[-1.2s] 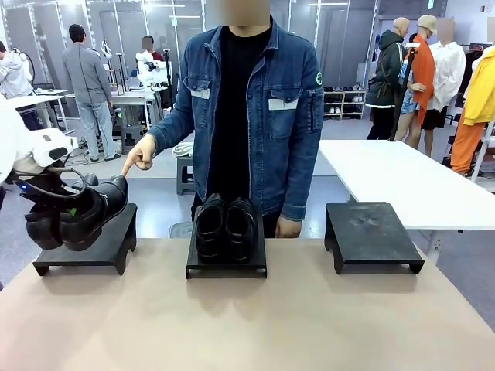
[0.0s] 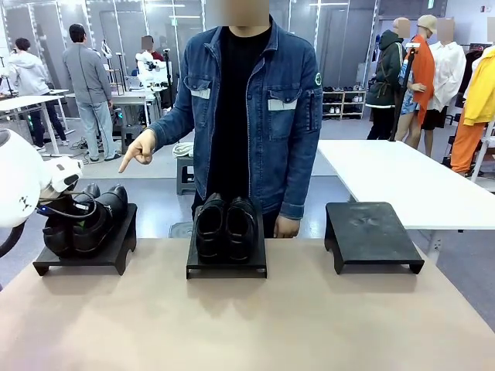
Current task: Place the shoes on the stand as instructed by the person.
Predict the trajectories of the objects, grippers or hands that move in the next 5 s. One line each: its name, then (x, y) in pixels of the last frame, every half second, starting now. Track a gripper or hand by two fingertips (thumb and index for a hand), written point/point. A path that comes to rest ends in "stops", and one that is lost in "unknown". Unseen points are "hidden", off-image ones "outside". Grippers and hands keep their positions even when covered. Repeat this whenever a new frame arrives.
hand on the left: (146, 158)/(120, 172) (146, 160)/(120, 174) (152, 164)/(135, 167) (167, 184)/(158, 182) (185, 211)/(181, 214) (193, 224)/(191, 228) stops
hand on the right: (275, 235)/(279, 240) (276, 235)/(280, 240) (278, 235)/(281, 240) (281, 234)/(285, 238) (285, 232)/(290, 236) (289, 229)/(294, 232) (287, 229)/(292, 232) (284, 230)/(290, 233) (285, 231)/(290, 234) (287, 232)/(292, 235) (289, 233)/(294, 236)
robot's left gripper: (80, 223)/(78, 223) (93, 221)/(68, 219) (92, 216)/(62, 214) (90, 218)/(58, 216) (90, 219)/(59, 216) (90, 219)/(59, 216) (81, 212)/(50, 213) outside outside outside outside

